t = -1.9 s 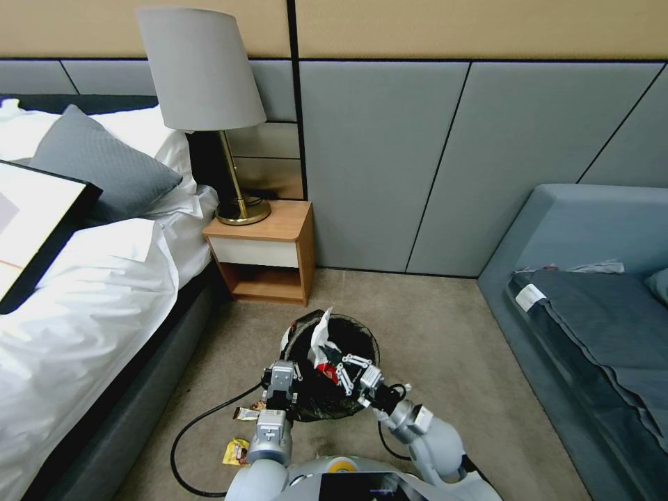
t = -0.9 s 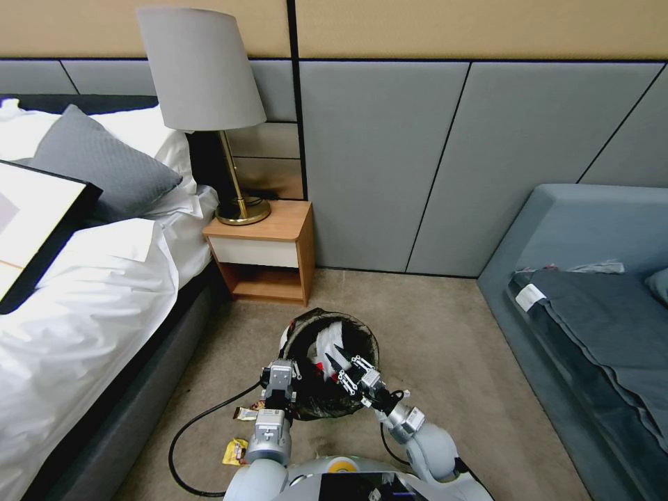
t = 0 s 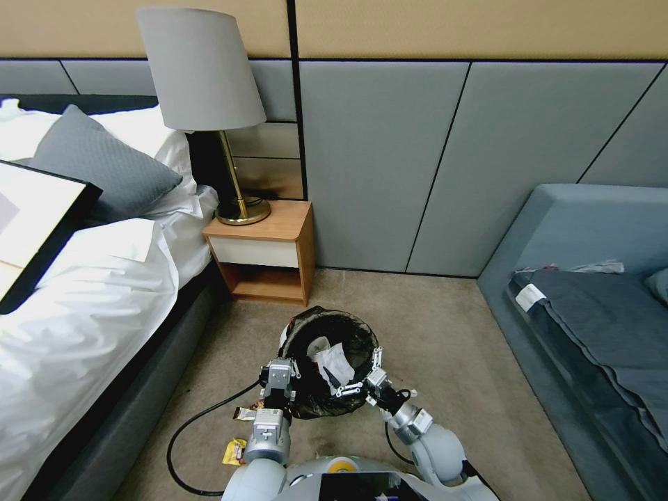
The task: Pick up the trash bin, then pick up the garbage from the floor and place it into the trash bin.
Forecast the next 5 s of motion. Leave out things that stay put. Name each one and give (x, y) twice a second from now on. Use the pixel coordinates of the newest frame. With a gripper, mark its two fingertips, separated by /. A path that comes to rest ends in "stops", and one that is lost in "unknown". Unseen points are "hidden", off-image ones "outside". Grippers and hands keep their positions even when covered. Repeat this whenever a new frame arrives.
brown paper bag: hidden hidden hidden hidden hidden (383, 358) (399, 364) (418, 372) (438, 380) stops
multicolored snack wrapper: (258, 412) (258, 412) (259, 412) (259, 412) (260, 411) hidden hidden hidden (359, 393) stops
yellow snack wrapper: (246, 453) (246, 453) (247, 453) (248, 452) (256, 450) (291, 442) (308, 437) (320, 433) (333, 429) stops
robot's right gripper: (352, 336)/(324, 364) (427, 312)/(383, 317) (456, 319)/(410, 317) (457, 318)/(412, 316) (456, 318)/(410, 317) (456, 318)/(411, 317) (457, 316)/(412, 315) (458, 316)/(413, 315) (462, 315)/(418, 314) (462, 335)/(427, 332) (456, 363)/(426, 362)

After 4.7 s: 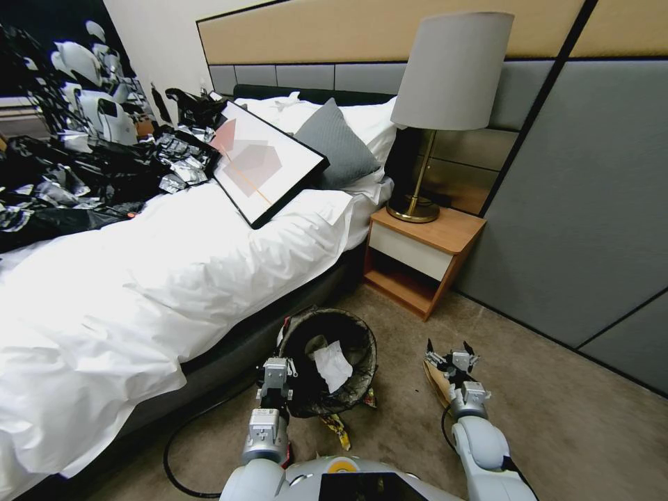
brown paper bag: (441, 382) (441, 382) (441, 382) (441, 382) (441, 378) (441, 372) (441, 366) (409, 309) (343, 329) (322, 356) (328, 363)
robot's right gripper: (462, 344)/(428, 342) (454, 373)/(425, 373) (452, 383)/(424, 384) (449, 382)/(426, 383) (443, 381)/(437, 381) (440, 384)/(440, 384) (441, 369)/(441, 369) (412, 308)/(412, 308) (338, 334)/(338, 335) (319, 363)/(319, 363) (329, 367)/(329, 367)

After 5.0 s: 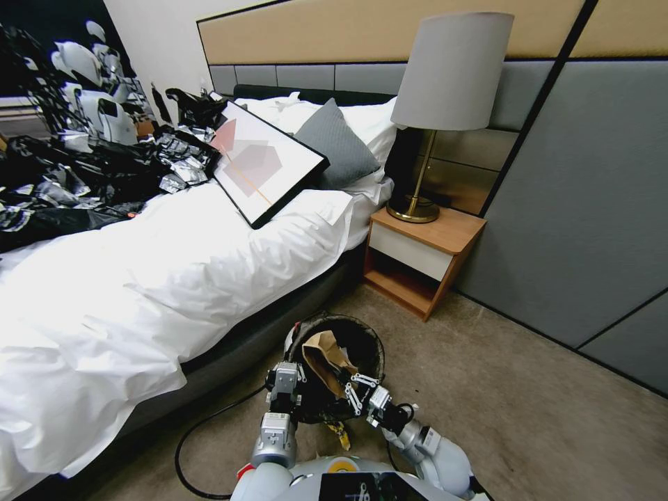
brown paper bag: (329, 363) (335, 365) (338, 366) (339, 367) (340, 368) (340, 367) (341, 367) (340, 368) (340, 369) (341, 370) (343, 375)
multicolored snack wrapper: hidden hidden hidden hidden (359, 393) (359, 394) (367, 395) (386, 398) (414, 409) stops
yellow snack wrapper: (335, 428) (335, 428) (335, 428) (335, 428) (335, 428) (335, 428) (340, 428) (358, 428) (381, 428) stops
robot's right gripper: (330, 366)/(330, 366) (339, 351)/(327, 366) (351, 343)/(324, 376) (410, 306)/(367, 321) (459, 324)/(415, 322) (459, 323)/(415, 321) (457, 322)/(414, 321) (454, 321)/(411, 321) (453, 320)/(410, 320) (448, 322)/(406, 324) (437, 332)/(399, 337)

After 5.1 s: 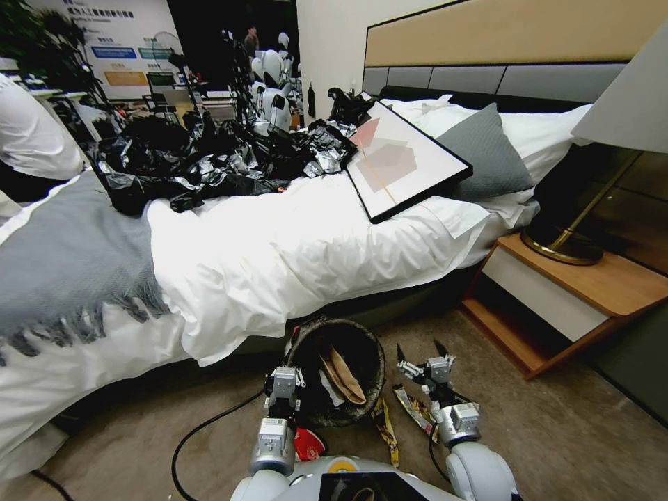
multicolored snack wrapper: (417, 411) (417, 411) (417, 411) (417, 411) (417, 411) (420, 409) (422, 407) (420, 386) (398, 352) (353, 346) (335, 346)
robot's right gripper: (435, 335)/(399, 340) (419, 373)/(391, 383) (423, 394)/(397, 405) (428, 401)/(403, 411) (427, 404)/(403, 412) (421, 404)/(409, 408) (417, 405)/(417, 405) (417, 398)/(417, 398) (394, 323)/(394, 323) (343, 338)/(343, 338) (331, 357)/(330, 357)

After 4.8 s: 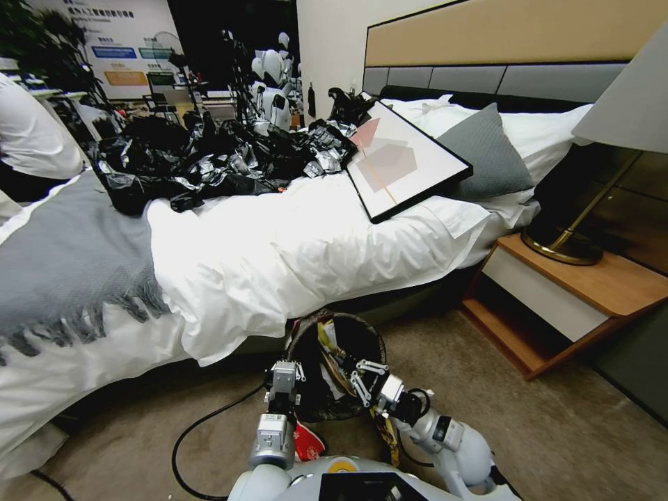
multicolored snack wrapper: (332, 345) (338, 347) (344, 348) (345, 354) (342, 364) stops
yellow snack wrapper: (384, 429) (384, 429) (384, 429) (384, 429) (384, 429) (384, 429) (384, 429) (384, 429) (385, 429) (395, 434) (406, 439)
robot's right gripper: (330, 356)/(329, 356) (337, 351)/(337, 351) (345, 345)/(339, 352) (354, 338)/(334, 361) (375, 316)/(340, 346) (455, 311)/(406, 316) (455, 319)/(409, 322) (458, 310)/(411, 313) stops

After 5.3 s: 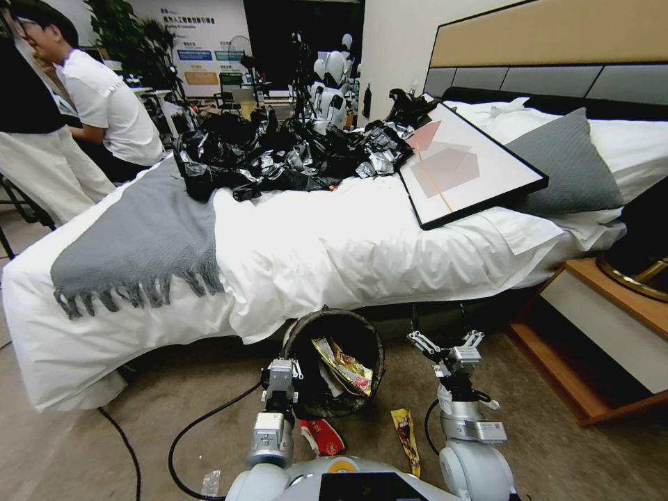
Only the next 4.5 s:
yellow snack wrapper: (406, 439) (403, 424) (402, 419) (401, 415) stops
robot's right gripper: (458, 305)/(412, 307) (458, 306)/(412, 308) (455, 305)/(410, 307) (455, 301)/(409, 305) (434, 330)/(397, 333) (424, 375)/(393, 379) (419, 404)/(390, 409) (417, 412)/(390, 417) (410, 413)/(385, 418) (406, 413)/(389, 416)

